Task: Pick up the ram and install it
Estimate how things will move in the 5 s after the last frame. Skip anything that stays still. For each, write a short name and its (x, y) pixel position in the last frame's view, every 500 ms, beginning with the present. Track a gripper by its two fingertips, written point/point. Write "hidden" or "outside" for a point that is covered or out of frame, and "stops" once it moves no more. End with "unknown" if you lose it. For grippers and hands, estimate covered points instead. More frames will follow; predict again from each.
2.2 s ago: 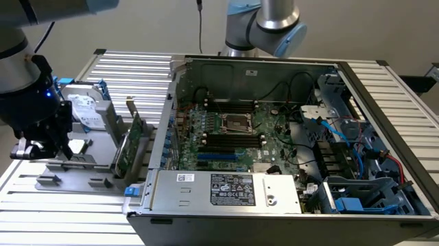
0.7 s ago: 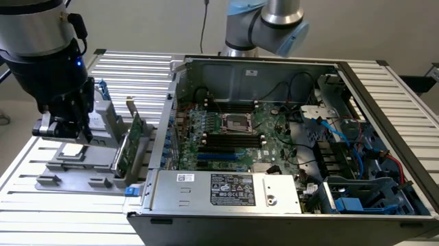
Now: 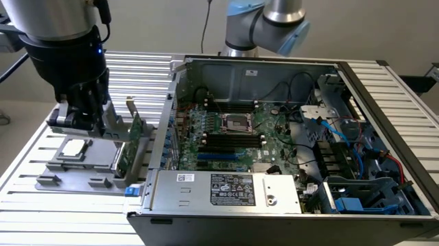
green RAM stick: (91, 131) (102, 127) (112, 123) (125, 120) (139, 117) (154, 116) (167, 115) (179, 114) (190, 113) (199, 112) (205, 112)
gripper: (99, 132)/(98, 134) (110, 128)/(109, 130) (122, 123)/(121, 125) (135, 119)/(135, 121) (149, 117)/(149, 118) (164, 115)/(164, 117) (179, 115)/(178, 116) (193, 114)/(193, 115) (203, 112)/(203, 114) (207, 112)/(207, 114) (214, 111)/(214, 113)

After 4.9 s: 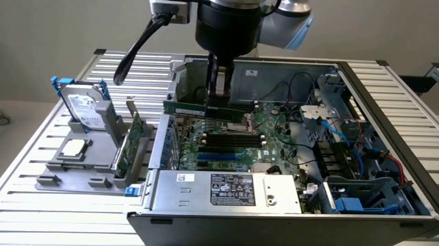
green RAM stick: (204, 112) (211, 111) (217, 109) (222, 109) (225, 110) (227, 110) (228, 111) (229, 112) (231, 112) (233, 112) (235, 112)
gripper: (212, 112)/(212, 113) (219, 111)/(219, 112) (225, 109)/(225, 111) (230, 108)/(230, 110) (233, 109)/(233, 110) (235, 109)/(235, 111) (235, 111)/(235, 112) (236, 111)/(236, 113) (238, 111)/(238, 113) stops

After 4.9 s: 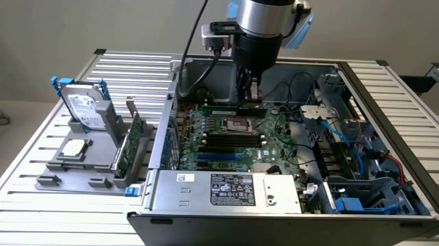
green RAM stick: (235, 112) (236, 112) (237, 112) (238, 111) (239, 111) (239, 111) (238, 113) (238, 116) (237, 119) (237, 123) (236, 126)
gripper: (240, 111)/(241, 112) (242, 111)/(242, 112) (244, 111)/(244, 112) (245, 110)/(245, 111) (245, 110)/(245, 111) (245, 110)/(245, 111) (245, 111)/(245, 112) (243, 115)/(244, 116) (243, 119)/(243, 120) (242, 122)/(242, 123) (242, 124)/(242, 126)

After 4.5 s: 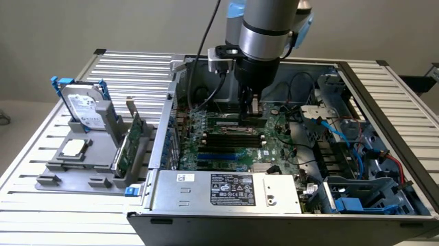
green RAM stick: (237, 123) (236, 126) (235, 129) (235, 131) (234, 134) (234, 136) stops
gripper: (242, 122)/(242, 123) (242, 124)/(242, 126) (241, 127)/(241, 128) (241, 130)/(241, 131) (240, 132)/(240, 133) (240, 135)/(240, 136) stops

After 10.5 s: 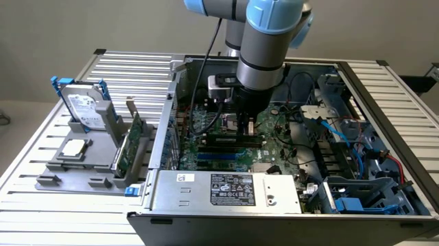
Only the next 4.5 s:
gripper: (240, 138)/(240, 140) (240, 138)/(240, 140) (239, 138)/(240, 140) (239, 138)/(239, 140) (239, 139)/(239, 140) (239, 136)/(240, 143) (238, 132)/(240, 142) (238, 130)/(240, 139) (238, 131)/(239, 136) (238, 133)/(238, 133)

